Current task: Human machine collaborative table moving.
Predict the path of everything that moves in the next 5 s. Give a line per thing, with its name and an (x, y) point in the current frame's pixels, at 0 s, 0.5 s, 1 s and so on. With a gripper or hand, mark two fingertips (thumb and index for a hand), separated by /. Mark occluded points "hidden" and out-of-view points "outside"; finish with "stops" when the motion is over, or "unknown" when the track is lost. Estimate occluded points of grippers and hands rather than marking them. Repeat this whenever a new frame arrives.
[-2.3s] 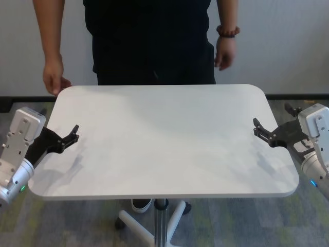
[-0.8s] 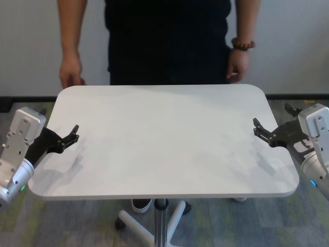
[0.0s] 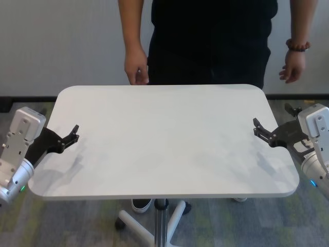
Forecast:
left gripper: (78, 126)/(45, 109) (76, 129)/(44, 112) (75, 133)/(43, 114) (62, 151)/(30, 128) (52, 184)/(24, 158) (47, 180)/(47, 185) (45, 177)/(67, 206) (57, 182)/(75, 212) (75, 194)/(89, 224) (84, 196)/(97, 224) (87, 191)/(100, 217)
right gripper: (254, 119)/(286, 104) (250, 122)/(281, 106) (246, 125)/(277, 108) (236, 153)/(267, 131) (234, 191)/(264, 166) (245, 188)/(247, 193) (254, 184)/(233, 214) (251, 180)/(231, 210) (249, 176)/(232, 207) (247, 170)/(230, 200) (245, 166)/(227, 195)
hand on the left: (145, 82)/(133, 85) (122, 84)/(110, 86) (99, 86)/(86, 88) (62, 92)/(56, 94) (61, 101)/(53, 105) (63, 101)/(53, 106) stops
hand on the right: (283, 78)/(286, 83) (263, 82)/(269, 85) (243, 85)/(251, 88) (242, 84)/(247, 86) (257, 92)/(267, 97) (253, 94)/(266, 97) (251, 94)/(265, 96) stops

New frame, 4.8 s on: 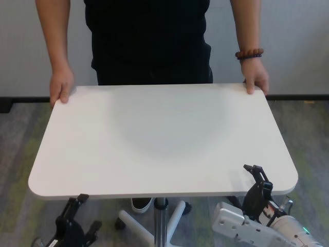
left gripper: (87, 196)/(100, 222) (87, 184)/(101, 209) (86, 174)/(100, 199) (82, 167)/(96, 193) (80, 162)/(94, 188) stops
right gripper: (245, 166)/(227, 195) (244, 166)/(227, 195) (244, 166)/(226, 195) (243, 166)/(225, 195) (240, 166)/(224, 194) (234, 163)/(219, 191) (229, 162)/(216, 190) (228, 163)/(216, 191) (227, 164)/(215, 191) stops

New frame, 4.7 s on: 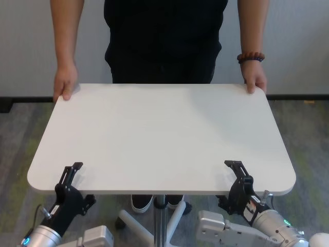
left gripper: (81, 163)/(94, 189) (81, 163)/(94, 189) (81, 164)/(94, 189) (82, 165)/(94, 188) (84, 168)/(92, 184) (86, 170)/(91, 181) (86, 171)/(90, 180) (86, 171)/(90, 180) (86, 171)/(90, 180) (87, 170)/(91, 178) (89, 166)/(93, 175)
right gripper: (226, 162)/(213, 190) (226, 162)/(213, 190) (226, 162)/(214, 190) (225, 163)/(214, 189) (224, 166)/(217, 183) (224, 168)/(218, 180) (223, 169)/(220, 178) (223, 169)/(220, 178) (223, 169)/(220, 178) (222, 166)/(218, 176) (220, 163)/(217, 172)
hand on the left: (66, 99)/(56, 102) (66, 99)/(56, 102) (66, 99)/(56, 102) (66, 99)/(56, 102) (66, 99)/(55, 102) (66, 100)/(55, 102) (64, 101)/(54, 104) (59, 111)/(50, 112) (58, 123)/(46, 124) stops
hand on the right: (251, 93)/(264, 94) (251, 93)/(264, 94) (251, 92)/(265, 94) (251, 92)/(265, 94) (251, 92)/(265, 94) (251, 93)/(266, 96) (256, 97)/(270, 102) (262, 116)/(277, 121) (265, 122)/(278, 123) (267, 121)/(279, 121) (269, 118)/(280, 117)

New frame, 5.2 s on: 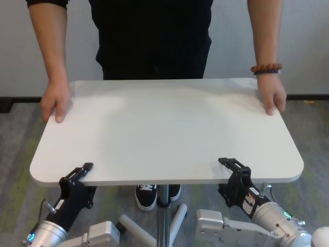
white wheeled table: (166, 138) (168, 133) (170, 128) (173, 122) (175, 120) (172, 119) (170, 119) (167, 118) (164, 118) stops
left gripper: (91, 164)/(95, 172) (93, 158)/(97, 166) (97, 150)/(101, 158) (101, 142)/(105, 150) (105, 138)/(109, 147) stops
right gripper: (220, 160)/(216, 169) (220, 155)/(217, 165) (220, 149)/(217, 158) (219, 142)/(216, 151) (219, 139)/(215, 148) (217, 137)/(214, 146) (216, 134)/(213, 142) (215, 131)/(212, 139) (215, 128)/(212, 136) stops
hand on the left: (59, 121)/(46, 122) (61, 114)/(48, 114) (64, 107)/(51, 107) (68, 100)/(54, 101) (71, 99)/(58, 99) (69, 99)/(56, 100) (67, 100)/(53, 101) (64, 101)/(50, 101) (63, 103)/(48, 104) (61, 104)/(47, 106) (60, 105)/(46, 107)
hand on the right: (270, 114)/(282, 112) (277, 108)/(284, 106) (281, 101)/(286, 99) (283, 94)/(287, 92) (283, 91)/(286, 90) (278, 89)/(282, 87) (275, 87)/(278, 85) (269, 84)/(273, 82) (265, 82)/(268, 80) (262, 82)/(265, 80) (260, 81)/(263, 79)

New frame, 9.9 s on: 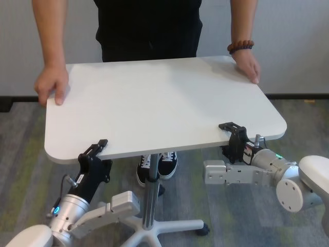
white wheeled table: (159, 119) (162, 118) (168, 117) (172, 117) stops
left gripper: (105, 140)/(109, 148) (108, 139)/(112, 147) (110, 138)/(113, 146) (112, 138)/(115, 146) (113, 136)/(116, 144) (112, 134)/(116, 143) stops
hand on the left: (59, 104)/(43, 106) (62, 103)/(47, 104) (69, 99)/(54, 100) (74, 98)/(60, 99) (76, 98)/(63, 98) stops
hand on the right: (256, 83)/(259, 80) (259, 84)/(262, 81) (267, 85)/(270, 83) (271, 85)/(275, 83) stops

